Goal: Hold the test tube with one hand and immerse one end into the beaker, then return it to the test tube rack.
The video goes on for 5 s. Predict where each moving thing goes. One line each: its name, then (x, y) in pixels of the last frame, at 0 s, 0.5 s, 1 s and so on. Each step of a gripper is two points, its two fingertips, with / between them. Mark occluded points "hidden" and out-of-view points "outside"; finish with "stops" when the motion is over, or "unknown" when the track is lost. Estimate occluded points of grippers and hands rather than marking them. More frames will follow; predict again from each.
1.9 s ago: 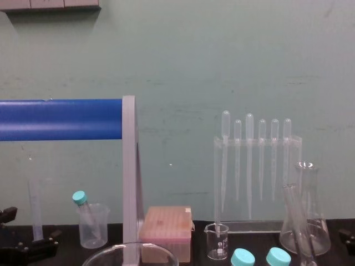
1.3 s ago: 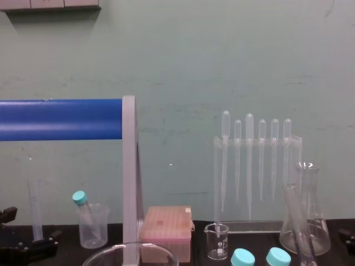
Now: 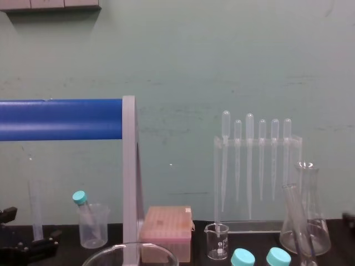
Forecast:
glass test tube with liquid: (305, 251) (305, 251) (305, 251) (305, 251) (305, 251) (305, 251) (306, 251) (307, 250) (308, 249) (310, 234) (301, 170)
right gripper: (344, 218)/(354, 202) (327, 115)/(349, 111) (294, 134)/(320, 126) (281, 186)/(306, 171) (272, 210)/(297, 193) (269, 213)/(295, 196) (270, 212)/(293, 197) (274, 209)/(290, 199) (278, 207)/(287, 200) (280, 186)/(288, 181) (280, 109)/(290, 108)

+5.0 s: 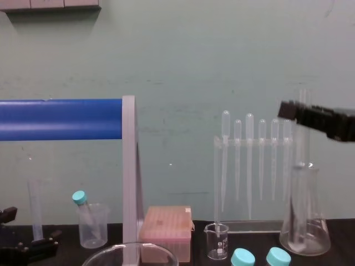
glass test tube with liquid: (301, 170) (270, 157) (271, 156) (271, 156) (272, 155) (250, 134) (195, 82) (147, 133) (125, 179) (120, 212) (119, 227)
right gripper: (280, 109)/(290, 108) (252, 99)/(262, 97) (254, 98)/(263, 96) (254, 97)/(264, 96) (254, 97)/(264, 95) (235, 71)/(246, 70) (187, 5)/(200, 8) (124, 53)/(139, 55) (94, 105)/(110, 104) (88, 145)/(102, 140) (87, 161)/(100, 156)

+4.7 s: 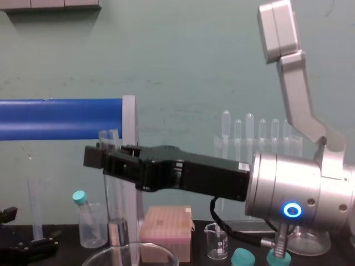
glass test tube with liquid: (118, 223) (120, 229) (121, 236) (123, 242) stops
right gripper: (86, 156)/(100, 151) (87, 165)/(101, 160) (89, 174)/(101, 168) (90, 182)/(102, 176) stops

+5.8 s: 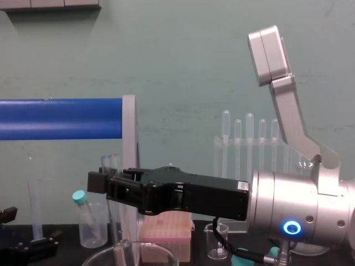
glass test tube with liquid: (123, 242) (123, 242) (123, 242) (123, 242) (123, 242) (124, 233) (169, 197) (244, 146) (312, 119) (344, 175) (331, 190)
right gripper: (90, 182)/(102, 176) (90, 182)/(102, 176) (90, 182)/(102, 176) (90, 182)/(102, 176) (90, 182)/(102, 176) (91, 171)/(104, 165) (140, 131)/(152, 128) (221, 78)/(232, 77) (293, 48)/(303, 49) (322, 106)/(331, 105) (309, 126)/(319, 125)

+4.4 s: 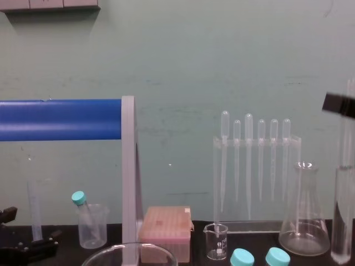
glass test tube with liquid: (346, 172) (334, 187) (321, 202) (317, 217) (314, 236) (313, 241) (309, 243) (308, 249) stops
right gripper: (325, 101)/(333, 101) (312, 122)/(321, 121) (299, 143)/(309, 142) (293, 162)/(303, 160) (289, 189)/(299, 186) (288, 196)/(297, 193) (283, 196)/(301, 192) (278, 197)/(305, 191) (276, 118)/(306, 118) (293, 130)/(320, 128) (313, 168)/(338, 162)

